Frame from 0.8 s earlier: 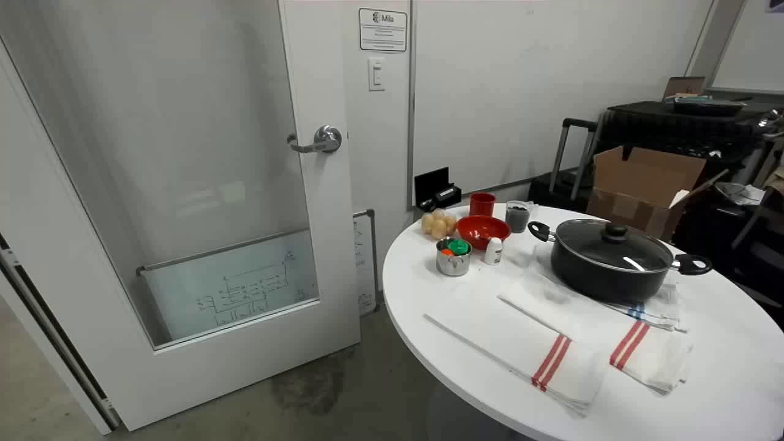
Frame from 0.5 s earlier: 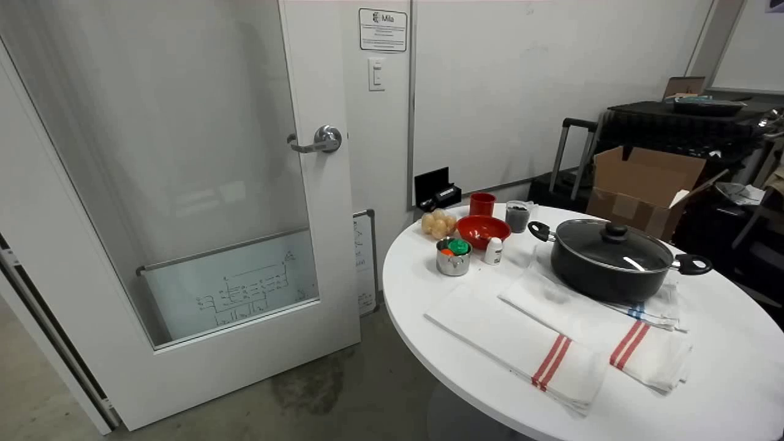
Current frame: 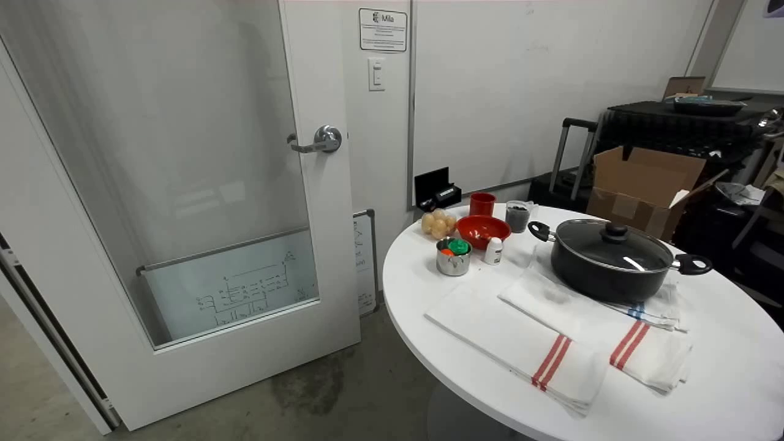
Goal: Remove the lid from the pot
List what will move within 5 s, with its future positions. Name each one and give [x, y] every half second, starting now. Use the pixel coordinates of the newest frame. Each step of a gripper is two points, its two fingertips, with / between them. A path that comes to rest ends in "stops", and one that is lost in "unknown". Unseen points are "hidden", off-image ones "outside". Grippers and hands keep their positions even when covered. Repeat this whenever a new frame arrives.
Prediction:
gripper: outside [768, 175]/[733, 181] [730, 197]/[692, 205] [696, 212]/[660, 221] [666, 222]/[633, 230] [645, 226]/[615, 234] [638, 226]/[610, 234] [627, 230]/[611, 235] [626, 231]/[611, 235] [631, 225]/[615, 229] [634, 213]/[618, 217]

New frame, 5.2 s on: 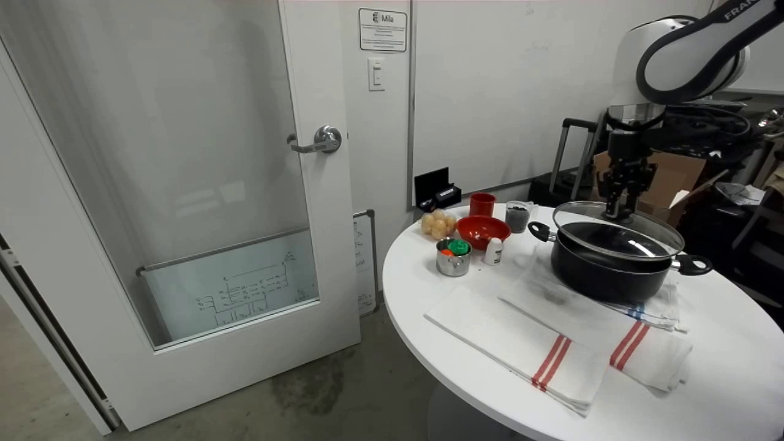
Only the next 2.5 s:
glass lid with black knob: [617, 229] [600, 251] [579, 279] [557, 308] [546, 319] [538, 326]
gripper: [629, 212]/[613, 216] [609, 228]/[594, 235] [586, 257]/[572, 266] [564, 286]/[550, 296] [547, 300]/[534, 310] [547, 300]/[529, 314]

